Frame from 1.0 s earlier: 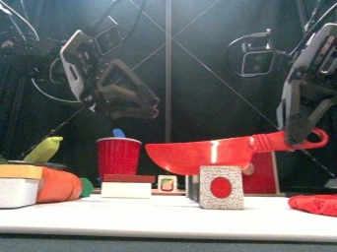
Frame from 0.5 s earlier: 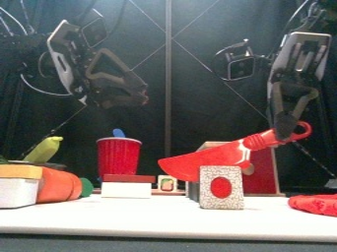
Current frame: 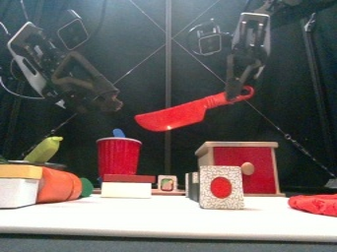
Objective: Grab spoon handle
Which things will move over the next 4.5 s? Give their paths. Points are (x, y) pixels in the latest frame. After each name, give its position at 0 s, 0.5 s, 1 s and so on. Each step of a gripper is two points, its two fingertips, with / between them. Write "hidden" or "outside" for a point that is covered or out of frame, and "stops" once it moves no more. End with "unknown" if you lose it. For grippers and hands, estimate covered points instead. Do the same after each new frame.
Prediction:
red toy knife: (191, 110) (182, 118) (170, 120) (155, 98) (145, 95) (145, 106) (145, 117) (152, 156) (160, 193) (160, 193)
left gripper: (119, 92)/(122, 105) (110, 90)/(114, 104) (109, 90)/(114, 104) (108, 90)/(113, 105) (108, 90)/(112, 105) (108, 91)/(113, 105) stops
right gripper: (231, 100)/(230, 98) (211, 104)/(212, 102) (193, 104)/(195, 102) (178, 82)/(180, 81) (168, 79)/(171, 78) (168, 86)/(171, 85) (166, 84)/(173, 86) (165, 85)/(172, 87) (165, 83)/(171, 84) (171, 70)/(176, 72)

